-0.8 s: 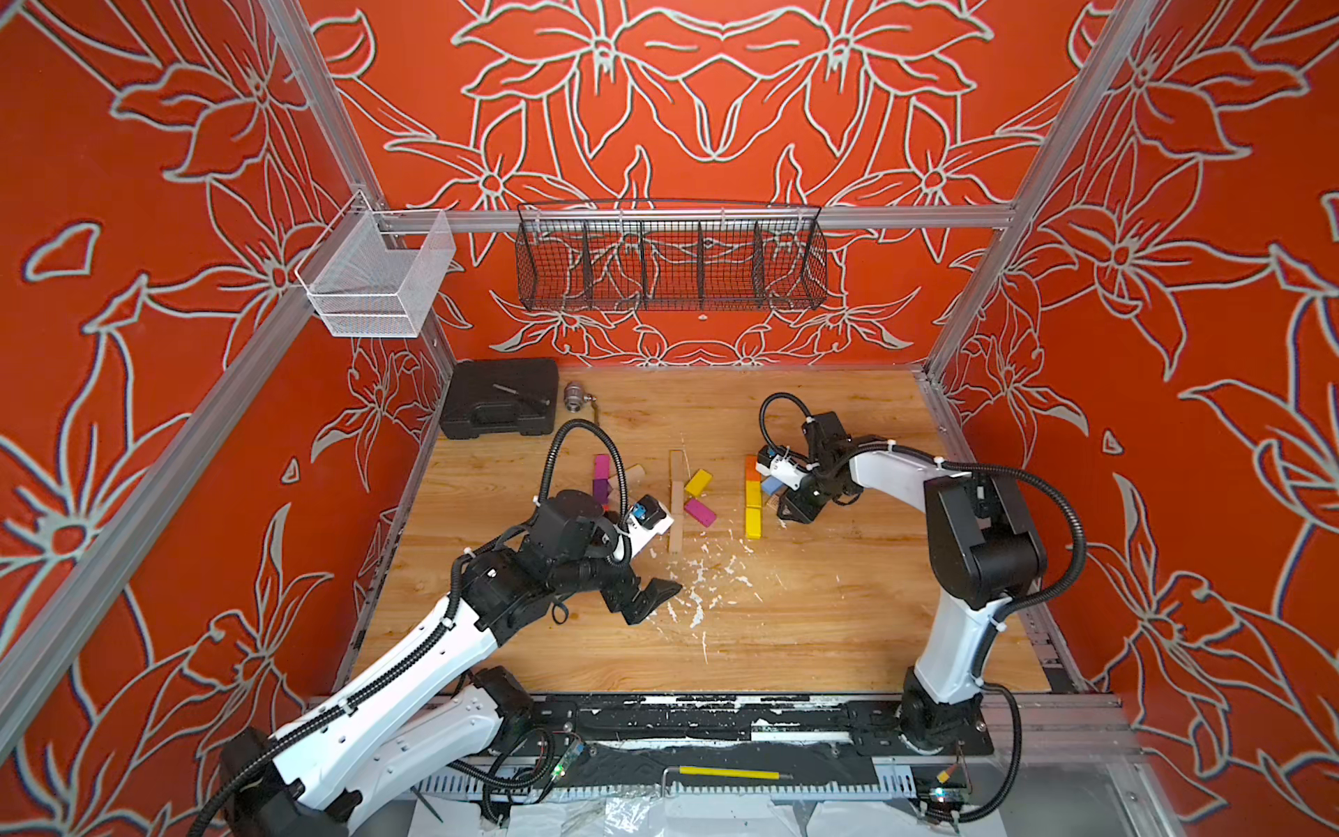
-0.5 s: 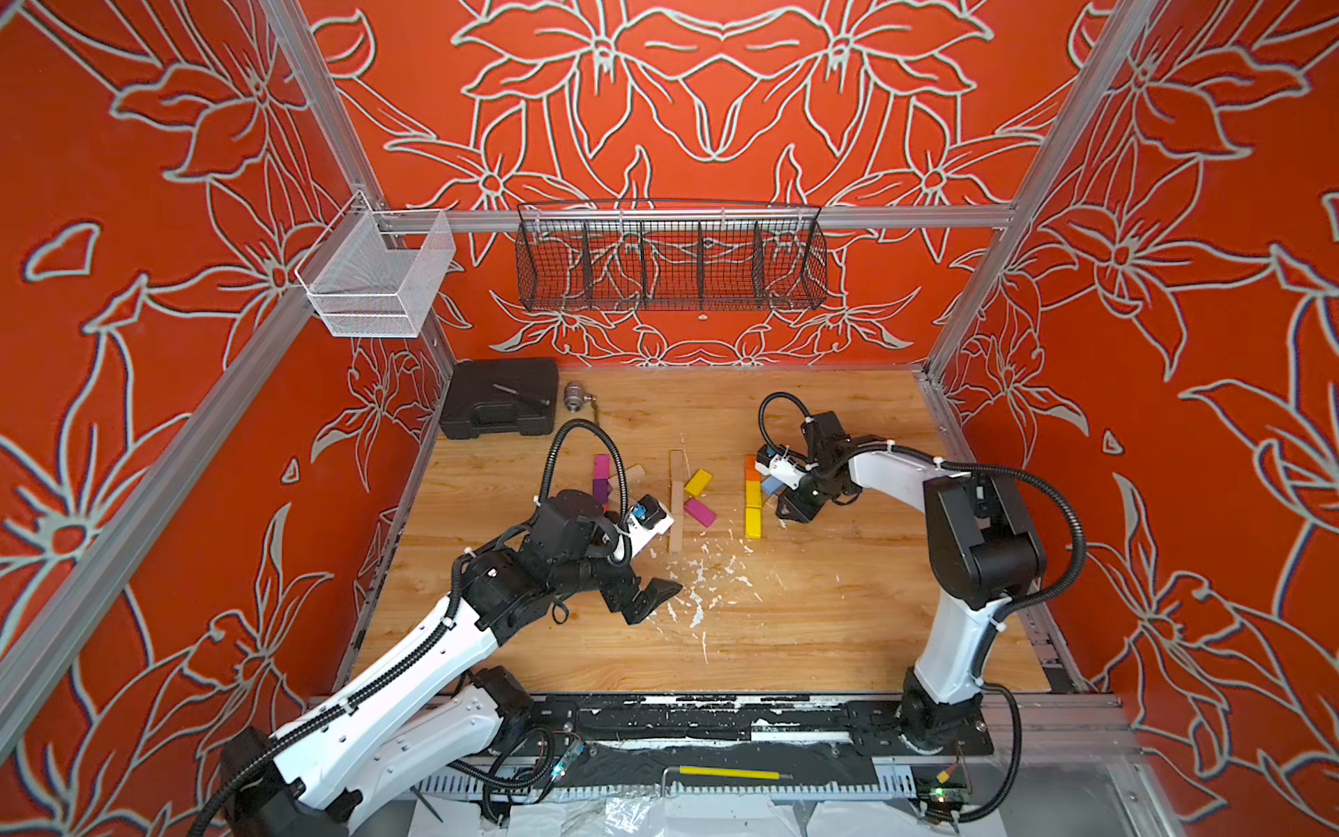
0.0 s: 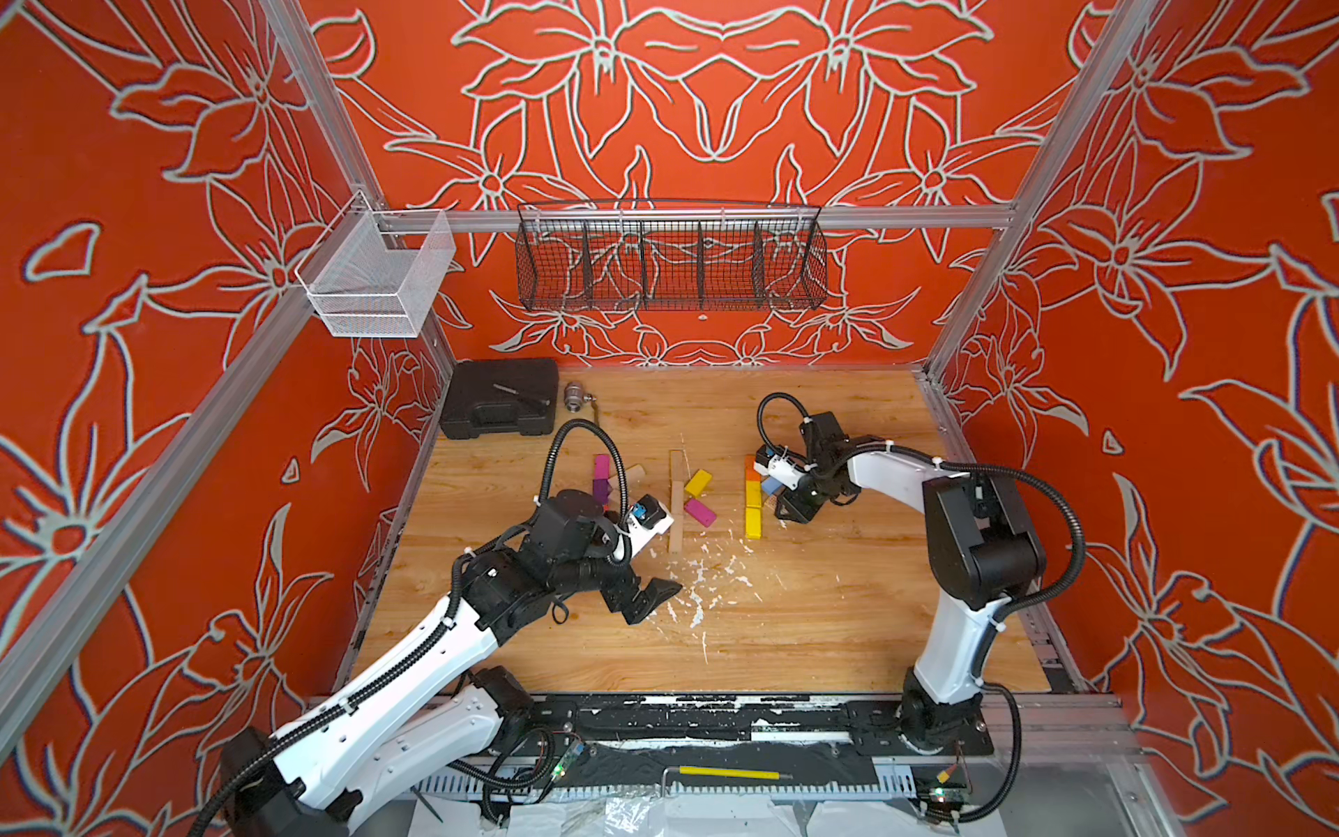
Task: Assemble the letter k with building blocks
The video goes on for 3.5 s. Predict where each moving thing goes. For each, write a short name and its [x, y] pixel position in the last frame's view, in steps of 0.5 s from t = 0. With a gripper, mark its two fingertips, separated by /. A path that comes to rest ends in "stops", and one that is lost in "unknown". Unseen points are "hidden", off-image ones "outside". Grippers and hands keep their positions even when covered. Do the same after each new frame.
left gripper: [680, 586]/[651, 548] [680, 586]/[651, 548] [680, 586]/[651, 548] [678, 583]/[649, 546] [650, 536]/[622, 518] [573, 536]/[571, 504] stops
right gripper: [778, 515]/[772, 496] [777, 513]/[771, 495] [774, 513]/[768, 494] [775, 513]/[770, 493] [820, 514]/[803, 485] [851, 531]/[854, 502] [845, 529]/[847, 500] [845, 521]/[849, 492]

